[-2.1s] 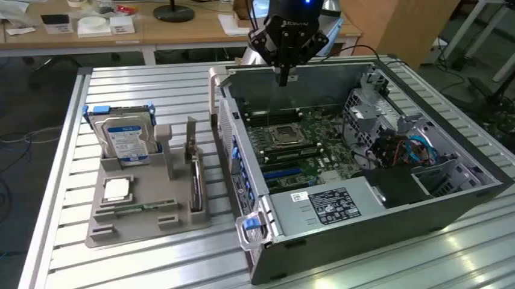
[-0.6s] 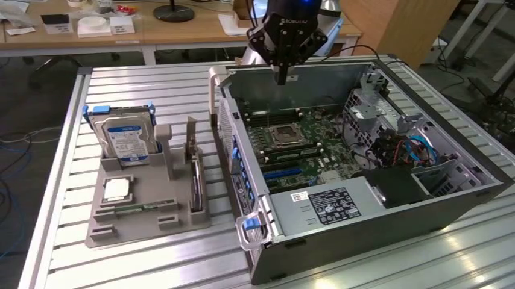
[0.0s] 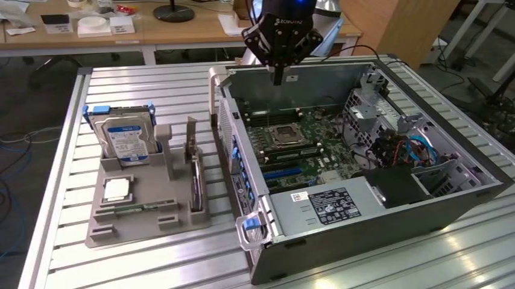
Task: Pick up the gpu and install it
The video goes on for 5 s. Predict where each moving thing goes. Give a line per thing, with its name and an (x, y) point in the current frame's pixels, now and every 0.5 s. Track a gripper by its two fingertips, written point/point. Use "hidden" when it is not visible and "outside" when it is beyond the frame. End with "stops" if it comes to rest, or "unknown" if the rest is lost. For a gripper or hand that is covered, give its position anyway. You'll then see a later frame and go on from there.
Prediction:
gripper: (275, 82)/(274, 82) (271, 83)/(271, 83) (267, 83)/(267, 83) (266, 84)/(265, 84) (262, 84)/(262, 84) (258, 85)/(257, 85) (255, 85)/(255, 85) (252, 86)/(252, 86) (248, 86)/(248, 86) (244, 87)/(243, 87) (239, 87)/(239, 87)

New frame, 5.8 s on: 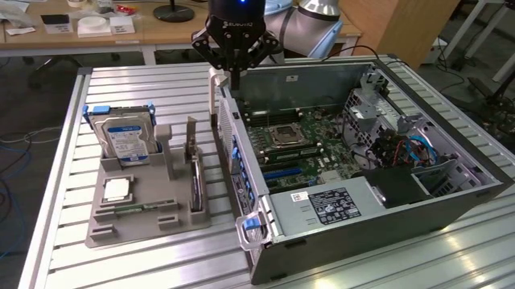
gripper: (233, 88)/(233, 88) (233, 88)/(233, 88) (233, 88)/(233, 88) (233, 88)/(233, 88) (231, 88)/(231, 88) (227, 88)/(227, 88) (225, 89)/(224, 89) (221, 89)/(220, 89) (216, 90)/(216, 90) (211, 90)/(211, 90) (206, 91)/(206, 91)

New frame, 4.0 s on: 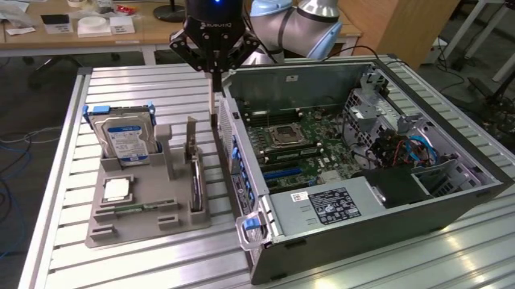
gripper: (216, 90)/(216, 90) (211, 90)/(211, 90) (206, 91)/(206, 91) (202, 91)/(202, 91) (195, 92)/(195, 92) (187, 93)/(187, 93) (184, 93)/(184, 93) stops

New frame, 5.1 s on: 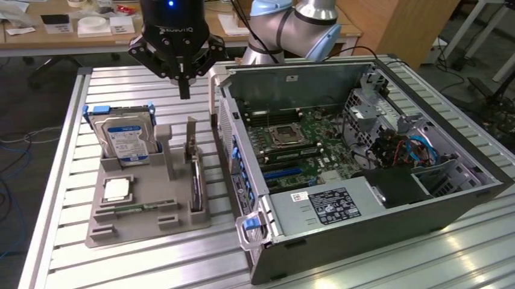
gripper: (185, 97)/(185, 97) (185, 97)/(185, 97) (185, 99)/(185, 99) (186, 103)/(186, 103) (187, 107)/(187, 107) (187, 109)/(187, 109) (187, 110)/(187, 110) (188, 110)/(187, 110) stops

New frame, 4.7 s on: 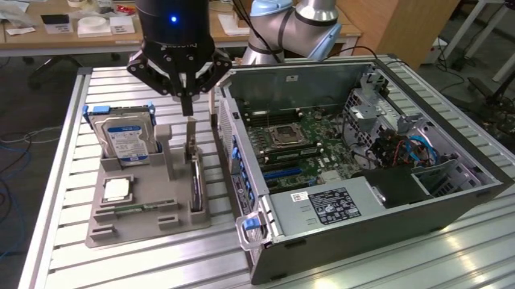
gripper: (188, 113)/(188, 113) (188, 114)/(187, 114) (185, 115)/(185, 115) (185, 115)/(185, 115) (185, 115)/(185, 115) (185, 115)/(185, 115) (190, 115)/(180, 115) (190, 115)/(180, 115) (190, 115)/(180, 115) (194, 114)/(175, 115) (196, 114)/(173, 115)

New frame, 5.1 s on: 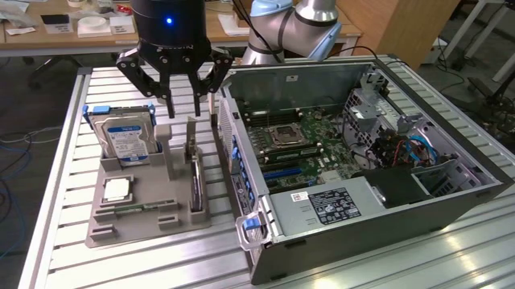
gripper: (196, 114)/(173, 115) (196, 114)/(173, 115) (196, 115)/(173, 117) (197, 119)/(174, 121) (197, 123)/(175, 125) (197, 127)/(175, 129) stops

